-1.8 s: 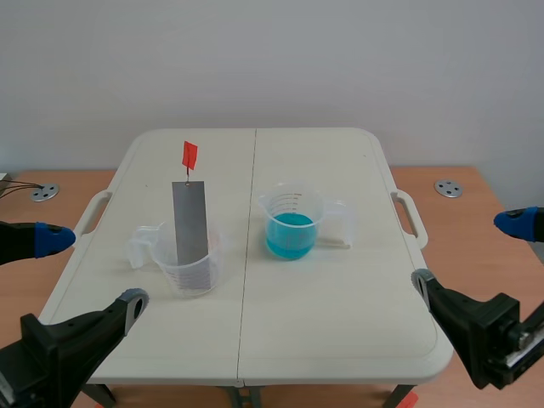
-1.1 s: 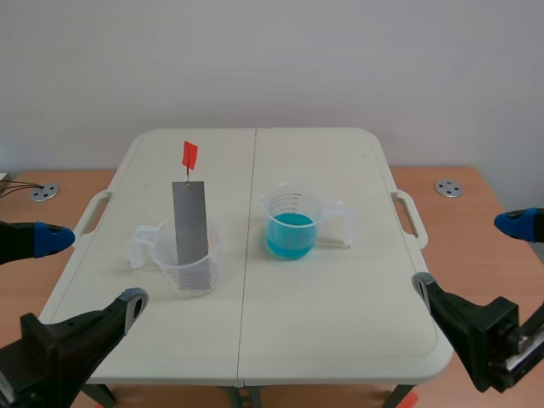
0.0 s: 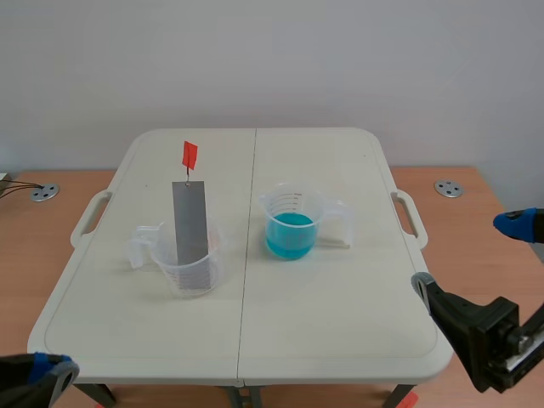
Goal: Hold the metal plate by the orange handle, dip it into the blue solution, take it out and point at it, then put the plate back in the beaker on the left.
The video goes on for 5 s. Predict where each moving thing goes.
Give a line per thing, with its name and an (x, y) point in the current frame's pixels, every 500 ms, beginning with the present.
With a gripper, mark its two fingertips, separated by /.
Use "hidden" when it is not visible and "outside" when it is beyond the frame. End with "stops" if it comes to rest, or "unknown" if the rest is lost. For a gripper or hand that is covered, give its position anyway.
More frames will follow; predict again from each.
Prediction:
robot's left gripper: (70, 364)/(70, 364) outside outside outside outside outside outside outside outside outside outside
robot's right gripper: (427, 276)/(502, 226) (402, 236)/(475, 187) (350, 197)/(419, 149) (301, 174)/(366, 138) (260, 169)/(319, 140) (220, 166)/(276, 143) (178, 170)/(235, 148) (162, 171)/(217, 152) (152, 165)/(208, 146) (167, 160)/(196, 151) (178, 156)/(186, 154)

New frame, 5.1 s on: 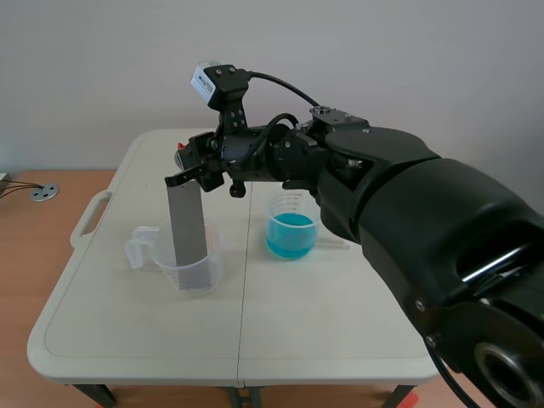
metal plate with orange handle: (189, 228) (181, 225) (172, 210) (169, 201) (172, 178) (201, 138) (247, 110) (297, 103) (309, 104) (308, 100) (307, 100)
robot's left gripper: outside outside outside outside outside outside (10, 325)/(10, 325) (84, 266)/(84, 266) (186, 215)/(186, 215) (235, 192)/(235, 192) (253, 178)/(253, 178)
robot's right gripper: (181, 155)/(183, 155) (176, 154)/(178, 154) (155, 145)/(157, 144) (153, 136)/(155, 135) (161, 108)/(163, 106) (189, 54)/(191, 52) (254, 17)/(256, 15) (313, 12)/(314, 11) (321, 16)/(322, 15) (321, 6)/(323, 4) (322, 8)/(323, 6)

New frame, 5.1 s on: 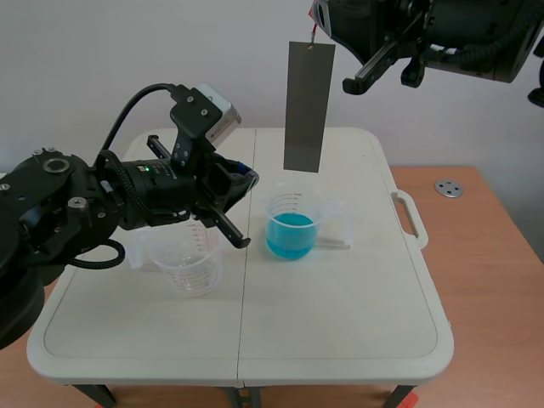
metal plate with orange handle: (307, 100) (308, 100) (309, 100) (308, 101) (310, 115) (308, 132) (312, 151) (299, 165) (293, 184) (292, 201) (292, 201)
robot's left gripper: (252, 177)/(252, 177) (252, 178)/(252, 178) (239, 164)/(239, 164) (93, 235)/(93, 235) outside outside outside stops
robot's right gripper: (322, 8)/(323, 6) (322, 8)/(323, 6) (322, 8)/(323, 6) (322, 6)/(323, 5) (330, 29)/(331, 28) (326, 51)/(328, 50) (330, 79)/(332, 78) (313, 98)/(315, 97) (307, 124)/(308, 123) (297, 149)/(298, 148) (297, 152)/(298, 151)

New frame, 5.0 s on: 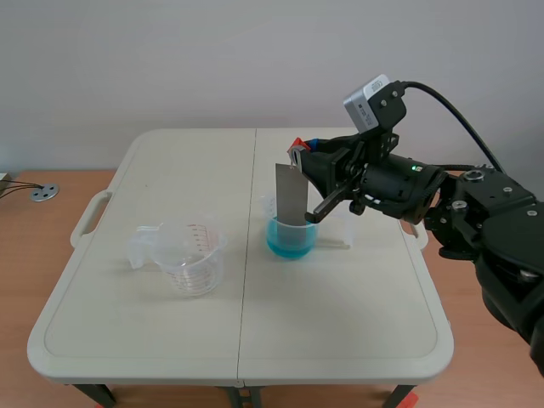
metal plate with orange handle: (292, 201) (292, 200) (292, 200) (292, 200) (290, 199) (287, 185) (300, 159) (303, 126) (299, 112) (296, 98) (295, 91)
robot's left gripper: outside outside outside outside outside outside outside outside outside (123, 205)/(123, 205) (225, 176)/(225, 176)
robot's right gripper: (297, 152)/(298, 151) (296, 151)/(298, 150) (296, 151)/(298, 150) (296, 150)/(298, 150) (296, 150)/(297, 149) (293, 133)/(294, 132) (311, 96)/(312, 95) (314, 52)/(315, 51) (307, 11)/(309, 9) (306, 6)/(308, 4) (306, 6)/(308, 4)

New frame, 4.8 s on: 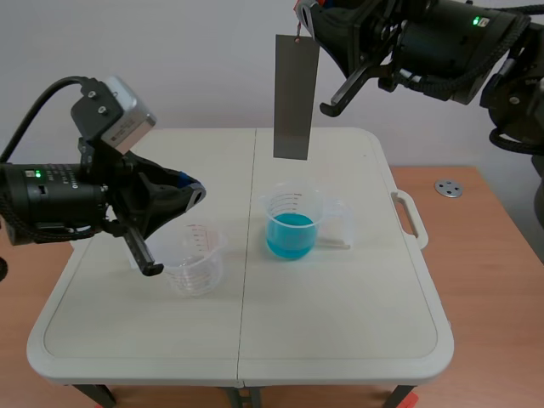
metal plate with orange handle: (294, 90) (296, 94) (298, 97) (298, 97) (298, 98) (278, 102) (228, 114) (186, 127) (169, 138) (168, 154) (173, 181)
robot's left gripper: (200, 190)/(200, 190) (235, 175)/(235, 175) (254, 167)/(254, 167) (262, 166)/(262, 166) (210, 159)/(210, 159) (36, 173)/(36, 173) outside outside outside outside outside
robot's right gripper: (306, 6)/(308, 4) (307, 10)/(308, 8) (308, 15)/(309, 13) (308, 16)/(309, 14) (308, 16)/(309, 14) (300, 14)/(301, 13) (234, 25)/(236, 24) (171, 42)/(172, 41) (143, 55)/(144, 53) (141, 71)/(143, 69) (150, 105)/(151, 103)

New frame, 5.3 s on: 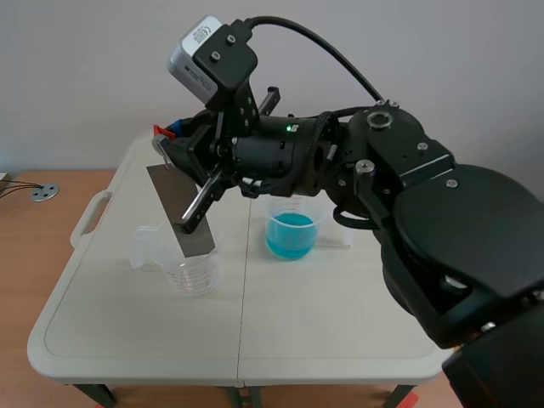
metal plate with orange handle: (180, 203) (183, 238) (184, 235) (196, 228) stops
robot's left gripper: outside outside outside outside outside outside outside outside/(2, 147) (95, 132)/(155, 195) (131, 161)/(191, 222) (129, 169)/(189, 229)
robot's right gripper: (162, 142)/(164, 141) (168, 186)/(170, 184) (175, 182)/(176, 181) (185, 179)/(200, 168) (168, 180)/(215, 147) (208, 174)/(261, 139) (294, 167)/(351, 129) (329, 178)/(392, 138) (355, 207)/(422, 170) (366, 222)/(436, 185) (374, 225)/(444, 185)

